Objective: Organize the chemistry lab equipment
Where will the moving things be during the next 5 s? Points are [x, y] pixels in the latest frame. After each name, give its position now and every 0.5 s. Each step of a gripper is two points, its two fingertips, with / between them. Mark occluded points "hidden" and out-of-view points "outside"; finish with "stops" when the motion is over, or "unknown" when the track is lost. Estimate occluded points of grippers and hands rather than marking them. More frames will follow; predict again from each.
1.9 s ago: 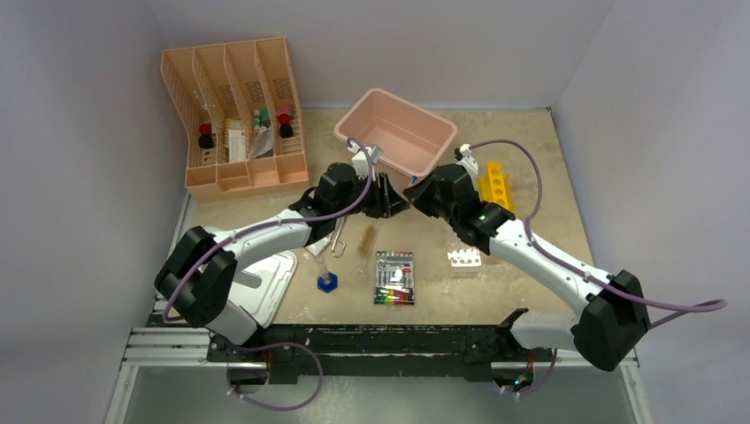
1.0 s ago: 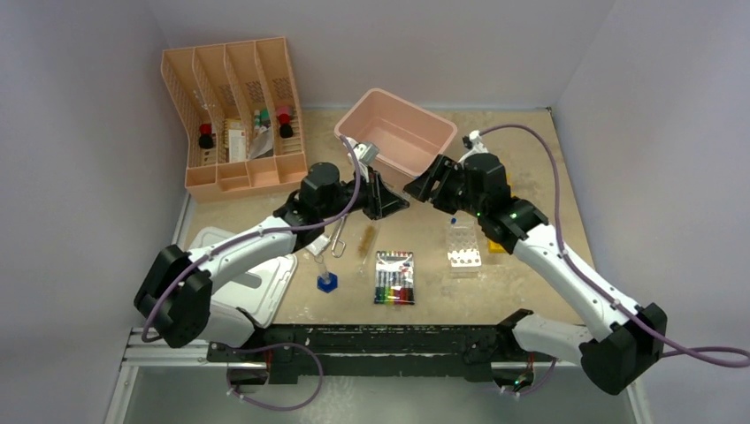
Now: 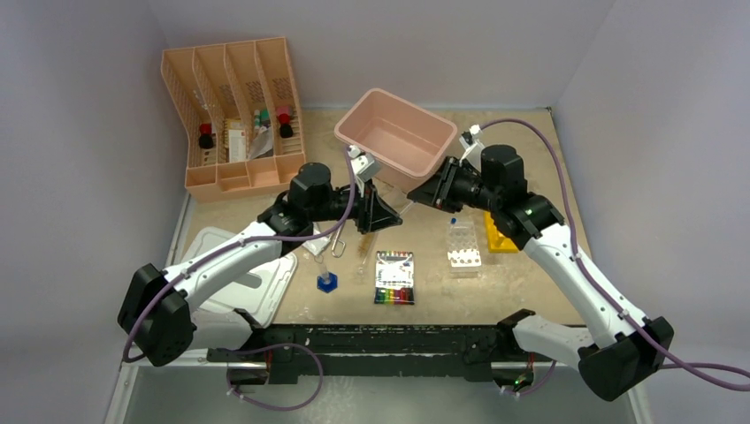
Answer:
robot's left gripper: [400, 216]/[402, 219] [364, 196]/[381, 204] [329, 192]/[349, 197] stops
robot's right gripper: [408, 195]/[412, 197] [437, 199]/[440, 200] [451, 222]/[454, 222] [454, 226]/[457, 226] [456, 210]/[459, 211] [455, 220]/[458, 220] [452, 225]/[459, 226] [449, 220]/[463, 222] [459, 221]/[466, 223] [453, 226]/[458, 227] [450, 216]/[464, 218]

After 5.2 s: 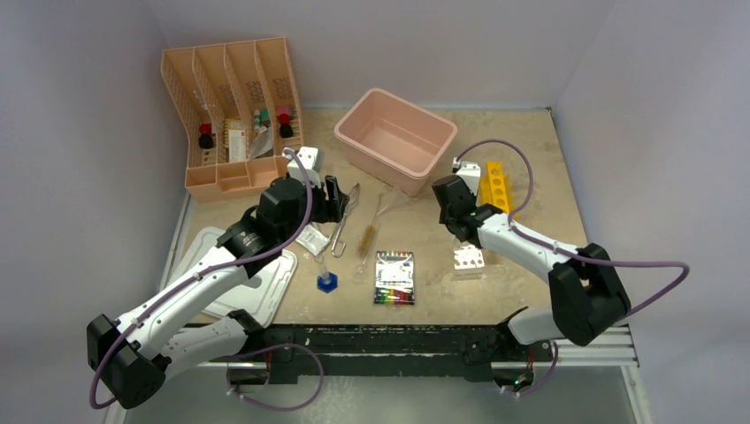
graduated cylinder with blue base: [323, 271] [323, 271] [323, 271] [323, 271] [323, 271] [323, 271] [323, 271] [323, 271] [323, 270] [329, 260] [359, 220]
robot's left gripper: [326, 192]/[348, 196] [326, 192]/[348, 196] [327, 193]/[348, 197] [327, 193]/[348, 197] [327, 193]/[348, 197] [322, 197]/[345, 200] [298, 196]/[321, 195] [278, 177]/[304, 174] [281, 180]/[307, 178] [279, 180]/[306, 178] [307, 179]/[329, 182]
robot's right gripper: [449, 212]/[460, 214] [450, 209]/[455, 209] [452, 211]/[456, 211] [452, 216]/[459, 216] [451, 214]/[464, 215] [411, 201]/[424, 200] [354, 231]/[367, 231] [335, 266]/[345, 255] [313, 277]/[318, 263] [314, 271]/[316, 265] [344, 235]/[347, 230]

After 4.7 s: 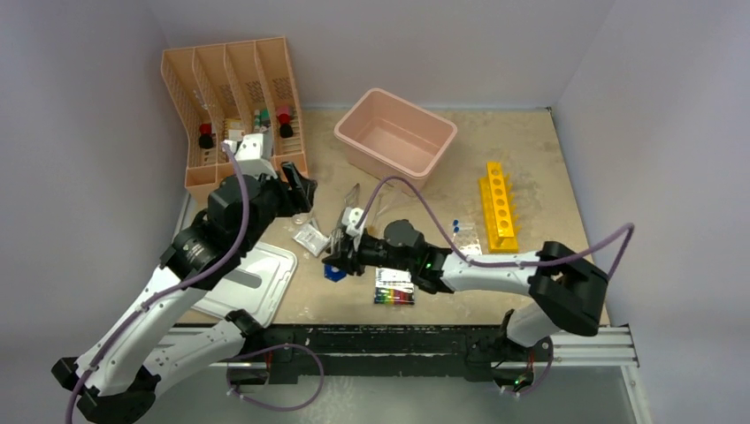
graduated cylinder with blue base: [334, 254] [379, 192] [423, 131] [421, 141] [409, 155] hidden [411, 150] stops
metal crucible tongs: [345, 221] [345, 221] [345, 221] [345, 221] [345, 221] [345, 221] [345, 221] [345, 221] [344, 221] [344, 216] [345, 201]
robot's left gripper: [289, 181]/[314, 180] [328, 177]/[349, 179] [341, 173]/[364, 173] [345, 181]/[366, 176] [356, 193]/[373, 188] [358, 197]/[374, 193] [350, 193]/[368, 188] [333, 209]/[356, 208] [337, 214]/[347, 215] [343, 215]/[344, 216] [346, 191]/[349, 191]
robot's right gripper: [323, 258]/[325, 251] [364, 198]/[368, 193] [411, 123]/[416, 121] [416, 133]/[421, 131] [409, 146]/[413, 142] [407, 145]/[416, 136] [398, 127]/[414, 121] [403, 128]/[421, 124] [405, 142]/[422, 140] [405, 136]/[423, 134] [395, 144]/[413, 143]

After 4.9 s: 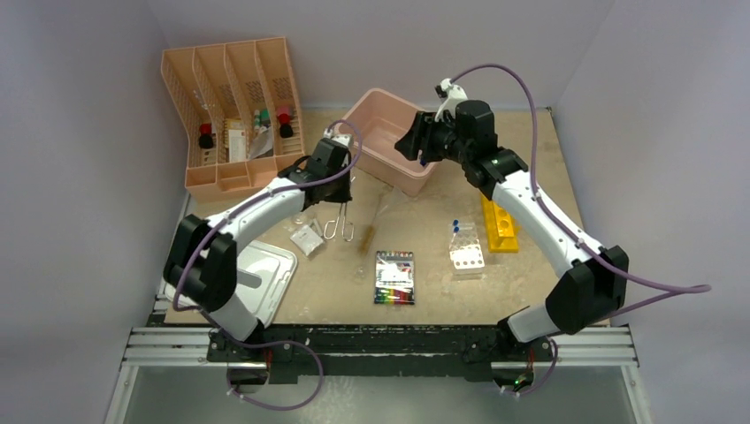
metal crucible tongs: [343, 207] [356, 165] [379, 124] [382, 116] [385, 110] [388, 103] [389, 128] [389, 144] hidden hidden hidden
robot's left gripper: [346, 195]/[349, 195] [358, 157]/[360, 157] [382, 121]/[383, 121] [383, 113]/[384, 113] [379, 109]/[382, 110] [338, 115]/[356, 110] [322, 134]/[343, 130] [320, 153]/[341, 150] [325, 165]/[345, 162] [332, 177]/[352, 176] [362, 203]/[375, 204]
robot's right gripper: [397, 144]/[414, 143] [377, 151]/[395, 143] [367, 146]/[377, 139] [368, 134]/[369, 132] [367, 134]/[368, 133] [382, 120]/[385, 118] [392, 144]/[394, 142] [389, 164]/[391, 162] [391, 166]/[394, 163] [391, 168]/[400, 159] [395, 117]/[409, 110]

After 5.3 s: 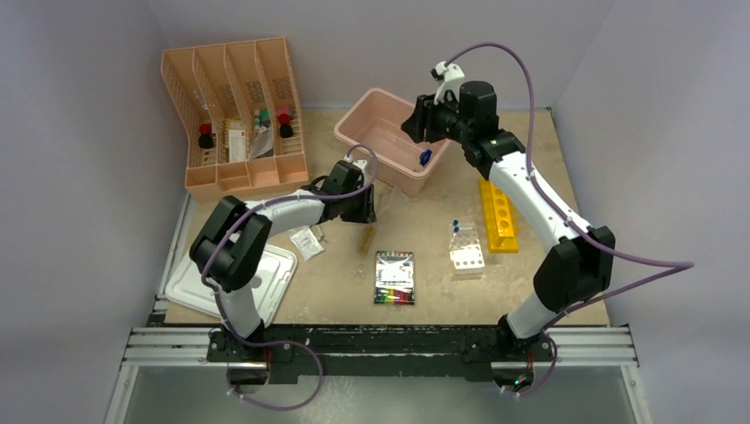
test tube brush: [370, 226] [370, 226] [365, 224] [356, 201] [363, 163] [376, 154] [385, 143] [398, 130] hidden hidden hidden
robot's left gripper: [366, 218]/[375, 219] [370, 216]/[376, 217] [372, 218]/[373, 218] [353, 193]/[355, 193] [370, 141]/[371, 141] [377, 139]/[378, 139] [363, 142]/[376, 137] [348, 148]/[362, 143] [345, 165]/[361, 162] [345, 193]/[367, 195] [353, 240]/[369, 245]
robot's right gripper: [403, 125]/[416, 121] [406, 132]/[419, 130] [415, 130]/[430, 129] [404, 133]/[419, 134] [374, 133]/[386, 133] [371, 126]/[373, 127] [377, 112]/[377, 112] [382, 124]/[382, 124] [372, 146]/[376, 144] [373, 128]/[382, 124] [392, 122]/[403, 120]

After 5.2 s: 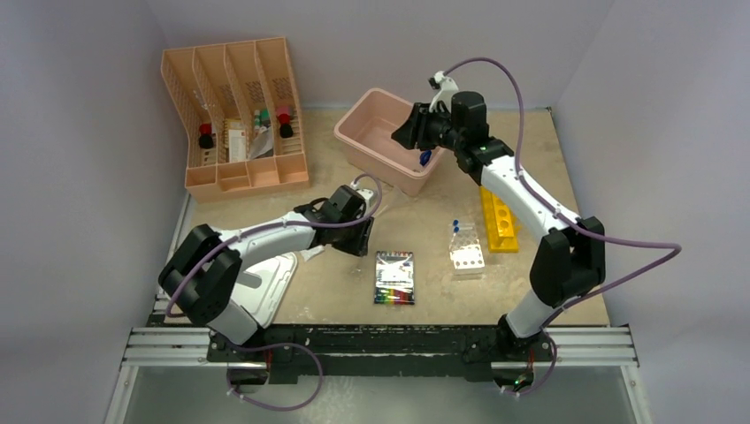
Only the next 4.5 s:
thin clear pipette: [367, 249] [367, 249] [357, 246] [342, 224] [355, 167] [379, 145] [386, 141] [393, 130] hidden hidden
robot's left gripper: [356, 248]/[366, 252] [361, 255]/[369, 258] [356, 246]/[361, 249] [344, 237]/[346, 238] [355, 162]/[356, 162] [384, 139]/[385, 139] [389, 140]/[391, 140] [374, 150]/[393, 148] [345, 163]/[368, 161] [342, 169]/[365, 168]
robot's right gripper: [393, 134]/[404, 133] [396, 129]/[407, 127] [403, 133]/[415, 132] [403, 123]/[415, 120] [388, 135]/[401, 134] [378, 131]/[391, 132] [377, 128]/[380, 129] [383, 108]/[384, 107] [384, 140]/[385, 140] [381, 152]/[383, 151]

